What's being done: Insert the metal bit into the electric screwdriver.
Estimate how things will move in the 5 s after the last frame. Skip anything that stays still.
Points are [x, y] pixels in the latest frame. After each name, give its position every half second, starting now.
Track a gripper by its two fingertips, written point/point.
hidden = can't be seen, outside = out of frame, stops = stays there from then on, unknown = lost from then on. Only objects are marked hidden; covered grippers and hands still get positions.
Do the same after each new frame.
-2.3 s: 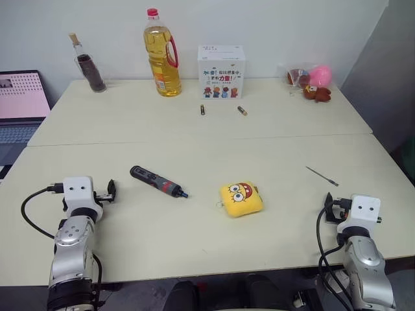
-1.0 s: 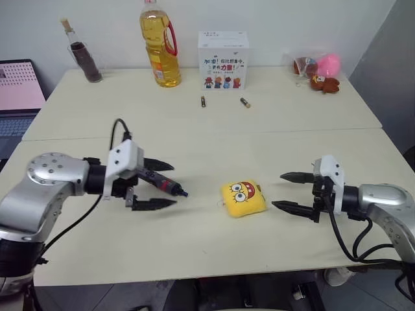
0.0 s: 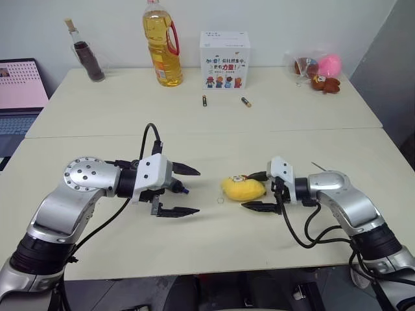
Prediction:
yellow SpongeBob plush toy: [243, 189] [245, 182] [247, 156] [271, 117] [297, 107] [308, 117] [312, 113] stops
left gripper: [200, 174]/[200, 211] [202, 170]/[202, 206] [200, 156]/[202, 191] [200, 131]/[207, 164] [199, 117]/[210, 147] [188, 122]/[198, 152] [168, 135]/[169, 165] [170, 156]/[159, 185] [182, 168]/[167, 193] [184, 172]/[170, 195] [182, 178]/[173, 194]
right gripper: [241, 205]/[246, 177] [244, 192]/[248, 172] [248, 161]/[252, 150] [270, 120]/[278, 112] [283, 93]/[311, 85] [269, 111]/[301, 97] [254, 156]/[268, 133] [245, 197]/[258, 169] [243, 213]/[257, 182] [243, 223]/[254, 189] [241, 227]/[253, 192]

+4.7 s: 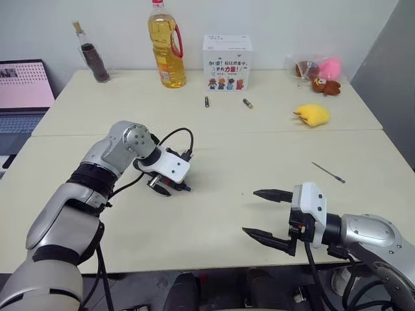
dark gray electric screwdriver: [158, 176] [161, 176] [186, 162] [211, 148] [232, 144] [216, 164] [213, 165] [213, 165] [213, 167] stops
left gripper: [185, 174]/[171, 195] [180, 181]/[174, 194] [201, 157]/[199, 169] [222, 134]/[224, 144] [239, 122]/[245, 132] [222, 145]/[228, 155] [219, 146]/[225, 157] [220, 147]/[225, 159] [218, 150]/[224, 162] stops
right gripper: [242, 228]/[253, 192] [241, 226]/[252, 191] [245, 212]/[259, 181] [249, 197]/[266, 171] [255, 183]/[274, 161] [281, 178]/[302, 159] [311, 168]/[334, 157] [325, 173]/[338, 154] [314, 179]/[326, 162] [318, 177]/[326, 164] [321, 173]/[324, 167]

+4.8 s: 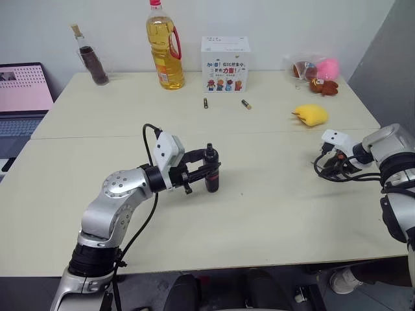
long metal bit: [326, 173] [326, 173] [259, 102] [225, 100] [211, 105] [209, 109] [208, 112] [210, 114] [206, 121] stops
right gripper: [320, 174]/[325, 166] [322, 171]/[324, 168] [258, 100]/[260, 98] [222, 98]/[225, 97] [208, 104]/[211, 102] [207, 109]/[209, 106] [206, 113]/[208, 111] [208, 116]/[210, 114] [203, 125]/[205, 123] [203, 131]/[204, 128] [203, 134]/[205, 131]

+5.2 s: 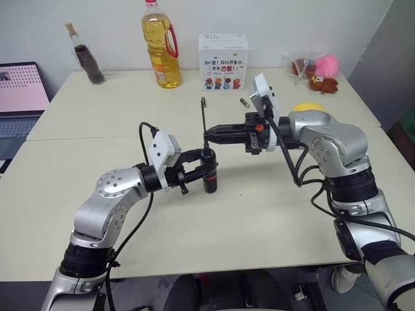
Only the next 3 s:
dark gray electric screwdriver: [209, 168] [209, 168] [209, 168] [172, 151] [151, 164] [156, 166] [160, 168]
long metal bit: [204, 124] [206, 124] [206, 123] [185, 107] [198, 146] [204, 155] [209, 161]
left gripper: [213, 152]/[218, 163] [213, 152]/[219, 164] [213, 152]/[219, 164] [181, 135]/[184, 148] [167, 148]/[168, 163] [160, 138]/[164, 159] [154, 131]/[160, 157]
right gripper: [204, 135]/[205, 133] [205, 139]/[206, 136] [213, 149]/[213, 136] [241, 162]/[253, 134] [250, 194]/[265, 168] [256, 191]/[270, 164] [261, 188]/[274, 161]

